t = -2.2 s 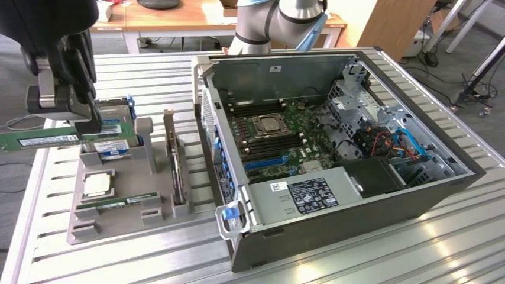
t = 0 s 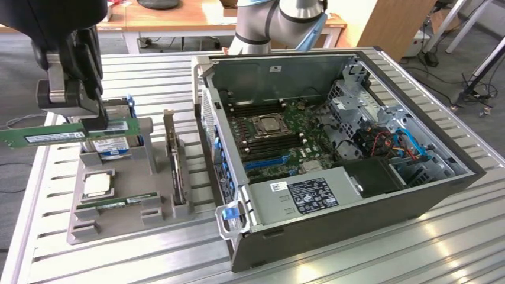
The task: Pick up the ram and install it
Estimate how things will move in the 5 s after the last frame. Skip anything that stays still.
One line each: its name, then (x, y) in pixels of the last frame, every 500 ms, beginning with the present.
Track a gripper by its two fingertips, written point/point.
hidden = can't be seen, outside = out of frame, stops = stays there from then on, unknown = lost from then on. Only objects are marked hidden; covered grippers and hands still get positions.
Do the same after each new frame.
green RAM stick: (70, 133) (79, 132) (88, 131) (96, 129) (105, 128) (113, 127) (122, 127) (133, 126) (144, 125) (155, 123) (166, 122)
black robot gripper: (95, 129)/(96, 125) (104, 129)/(105, 124) (113, 128)/(114, 123) (121, 126)/(122, 121) (129, 126)/(129, 121) (137, 125)/(138, 120) (147, 124)/(147, 119) (157, 123)/(157, 118) (167, 122)/(167, 117) (179, 121)/(178, 116) (190, 119)/(189, 115)

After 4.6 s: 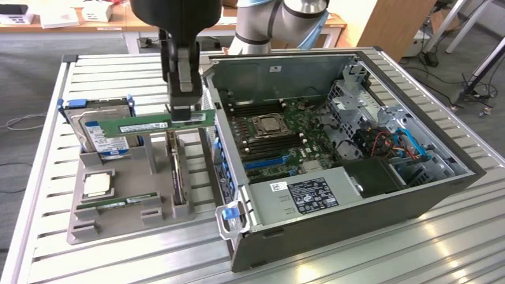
green RAM stick: (158, 123) (169, 122) (179, 121) (189, 120) (199, 119) (209, 118) (219, 117) (230, 115) (240, 114) (250, 113) (260, 112)
black robot gripper: (181, 121)/(181, 116) (192, 119)/(191, 114) (202, 118)/(201, 113) (212, 117)/(211, 112) (222, 116)/(221, 111) (232, 114)/(230, 110) (242, 113)/(240, 109) (252, 112)/(250, 108) (261, 111)/(260, 106) (271, 110)/(269, 105) (281, 109)/(279, 104)

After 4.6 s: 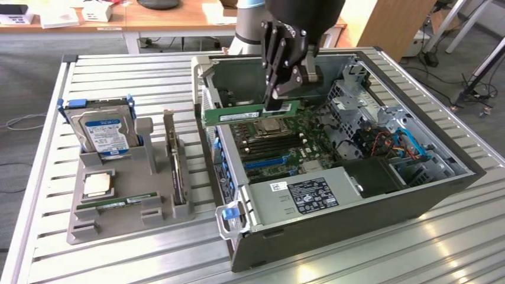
green RAM stick: (252, 113) (262, 112) (271, 111) (281, 110) (291, 109) (300, 108) (308, 107) (317, 106) (325, 105) stops
black robot gripper: (273, 110)/(271, 105) (283, 109)/(281, 104) (293, 108)/(291, 103) (303, 107)/(300, 102) (312, 106)/(310, 101) (321, 105)/(318, 100) (329, 103)/(326, 99) (337, 102)/(334, 98) (346, 101)/(342, 97) stops

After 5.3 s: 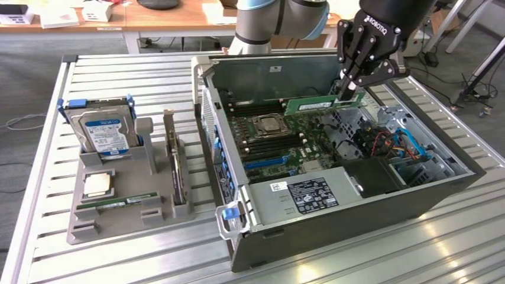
green RAM stick: (325, 103) (322, 101) (319, 98) (316, 95) (313, 91) (310, 88) (307, 84) (305, 81) (303, 78) (301, 74) (300, 74)
black robot gripper: (345, 99)/(342, 95) (343, 97)/(339, 93) (340, 95)/(337, 91) (337, 91)/(334, 87) (333, 87)/(331, 83) (330, 84)/(328, 80) (327, 80)/(325, 76) (324, 77)/(322, 73) (322, 74)/(319, 70) (319, 71)/(316, 67) (318, 70)/(315, 67)

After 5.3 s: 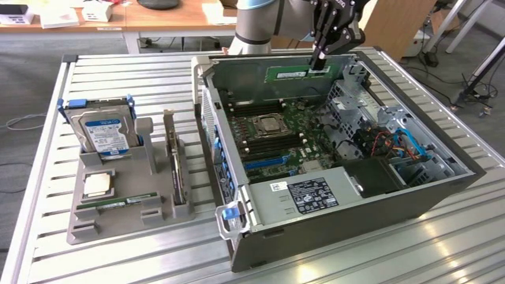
green RAM stick: (300, 73) (299, 75) (298, 78) (297, 81) (295, 84) (294, 88) (294, 90) (293, 92) stops
black robot gripper: (317, 69)/(315, 66) (317, 71)/(314, 68) (316, 74)/(313, 71) (315, 77)/(312, 74) (313, 80)/(311, 77) (312, 84)/(309, 80) (311, 87)/(309, 83) (310, 89)/(308, 86) stops

